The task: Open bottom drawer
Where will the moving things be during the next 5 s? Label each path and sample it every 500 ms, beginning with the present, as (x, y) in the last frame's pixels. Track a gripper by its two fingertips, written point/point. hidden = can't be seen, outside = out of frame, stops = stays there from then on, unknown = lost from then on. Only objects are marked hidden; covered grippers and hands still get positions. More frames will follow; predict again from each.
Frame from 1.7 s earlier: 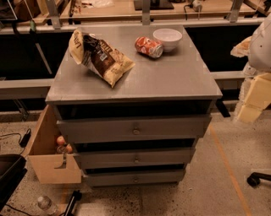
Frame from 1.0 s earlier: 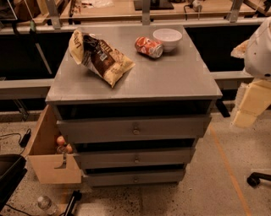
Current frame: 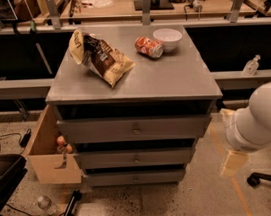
white gripper with yellow fingers: (221, 111)/(224, 175) (204, 125)/(207, 180) (198, 127)/(199, 180) (194, 129)/(195, 182) (188, 147)/(191, 198) (188, 158)/(188, 203) (188, 163)/(183, 204) (187, 164)/(179, 203) (183, 165)/(178, 204) (179, 165)/(175, 204) (173, 165)/(172, 204)

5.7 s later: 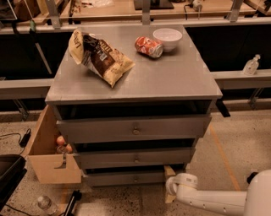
grey drawer with round knob: (135, 177) (135, 177) (135, 177) (135, 178) (135, 181) stops
white gripper with yellow fingers: (165, 166)/(167, 202) (164, 165)/(168, 198) (161, 167)/(166, 195) (162, 171)/(166, 188) (164, 176)/(167, 190) (165, 178)/(167, 191) (166, 179)/(167, 192) (166, 179)/(167, 192) (166, 179)/(167, 192) (165, 174)/(169, 199) (163, 171)/(168, 205)

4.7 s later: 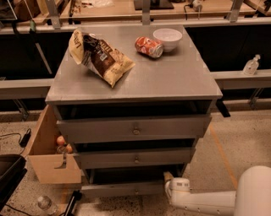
white gripper with yellow fingers: (165, 173)/(169, 201) (162, 170)/(168, 206) (158, 169)/(164, 207) (153, 167)/(157, 204) (152, 170)/(155, 201) (153, 175)/(155, 197) (153, 179)/(155, 193) (153, 181)/(155, 194) (154, 183)/(155, 196) (154, 186)/(155, 197) (155, 189)/(155, 200)

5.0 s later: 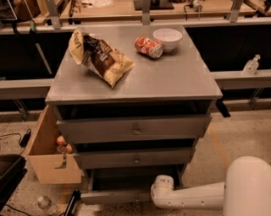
white gripper with yellow fingers: (155, 189)/(155, 200) (154, 187)/(156, 203) (154, 185)/(156, 207) (154, 177)/(158, 214) (155, 176)/(159, 214) (157, 181)/(160, 210) (159, 189)/(160, 199) (161, 182)/(162, 190) (162, 175)/(163, 181) (162, 170)/(163, 175) (160, 171)/(161, 176)

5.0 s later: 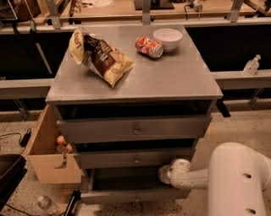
grey drawer with round knob: (135, 186) (135, 186) (135, 187) (136, 189) (136, 190) (136, 191) (136, 192) (136, 192) (136, 193) (136, 195) (136, 196)
white gripper with yellow fingers: (160, 171)/(161, 176) (156, 178)/(157, 183) (155, 184)/(156, 189) (154, 188)/(155, 192) (153, 187)/(154, 192) (151, 186)/(152, 191) (147, 184)/(149, 188) (146, 194)/(148, 198) (146, 202)/(148, 206) (146, 208)/(148, 211) (144, 211)/(147, 214)

